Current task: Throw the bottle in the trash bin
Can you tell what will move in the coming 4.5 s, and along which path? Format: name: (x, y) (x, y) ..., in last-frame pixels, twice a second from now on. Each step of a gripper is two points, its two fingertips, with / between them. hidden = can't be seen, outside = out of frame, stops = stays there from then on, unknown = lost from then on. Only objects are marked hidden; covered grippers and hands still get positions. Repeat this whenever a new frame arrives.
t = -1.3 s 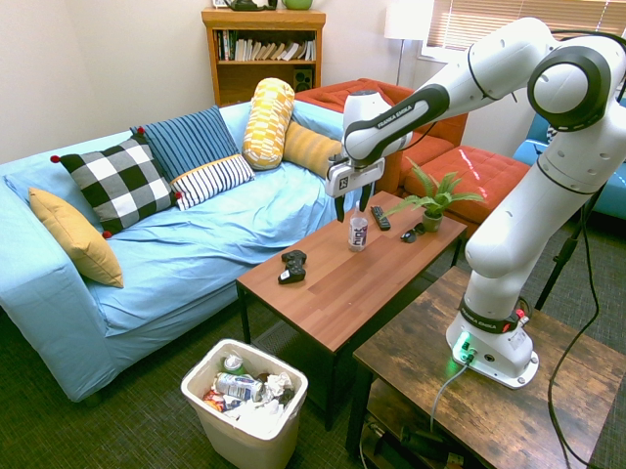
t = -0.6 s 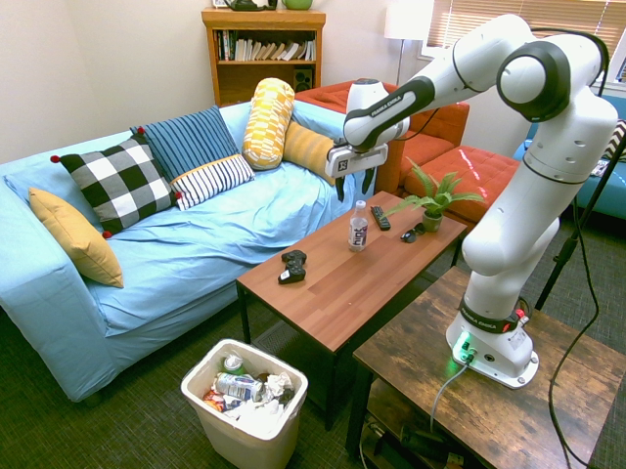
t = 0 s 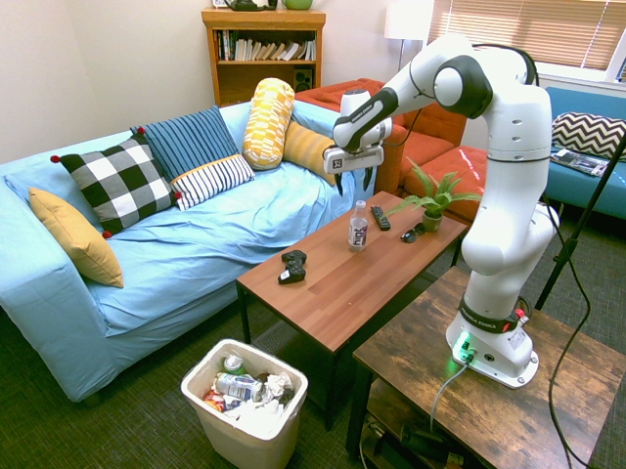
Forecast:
clear plastic water bottle: (358, 228) (358, 228) (358, 228) (358, 228) (359, 228) (331, 202) (283, 215) (244, 268) (233, 325) (235, 336)
robot gripper: (341, 195)/(365, 190) (350, 210)/(373, 203) (349, 212)/(372, 206) (351, 212)/(369, 207) (355, 212)/(365, 209) (328, 186)/(339, 184) (278, 200)/(289, 196) (237, 257)/(248, 249) (222, 320)/(233, 310) (220, 331)/(242, 312)

